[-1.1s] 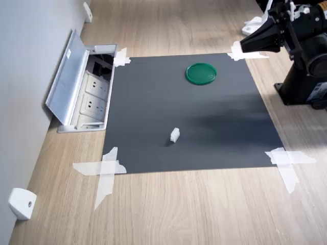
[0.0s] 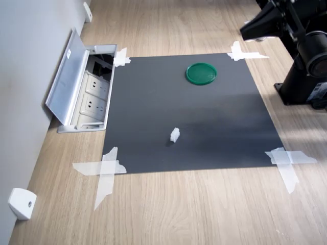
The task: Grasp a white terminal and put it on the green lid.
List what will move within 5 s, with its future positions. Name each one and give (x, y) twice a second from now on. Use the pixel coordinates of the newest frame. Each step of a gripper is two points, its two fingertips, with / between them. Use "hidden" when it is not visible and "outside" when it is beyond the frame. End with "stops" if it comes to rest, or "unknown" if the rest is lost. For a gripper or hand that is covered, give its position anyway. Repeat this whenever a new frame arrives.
gripper: (242, 36)/(242, 36) (208, 9)/(208, 9) (194, 15)/(194, 15) (198, 74)/(178, 65) (192, 93)/(155, 78) (193, 112)/(158, 100) (191, 130)/(161, 116) (190, 136)/(163, 124) (186, 139)/(162, 128) (181, 138)/(167, 132) (178, 136)/(175, 134)

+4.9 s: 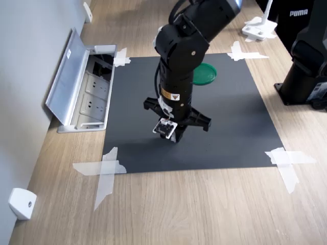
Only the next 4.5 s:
white terminal: (173, 135) (178, 110) (181, 56) (197, 57) (203, 62) (203, 68) stops
gripper: (178, 137)/(174, 135) (181, 112)/(176, 110) (184, 62)/(180, 60) (205, 59)/(201, 58) (205, 66)/(202, 64) (206, 72)/(202, 69) (205, 68)/(193, 57) (196, 39)/(192, 33) outside (240, 26)/(240, 26)

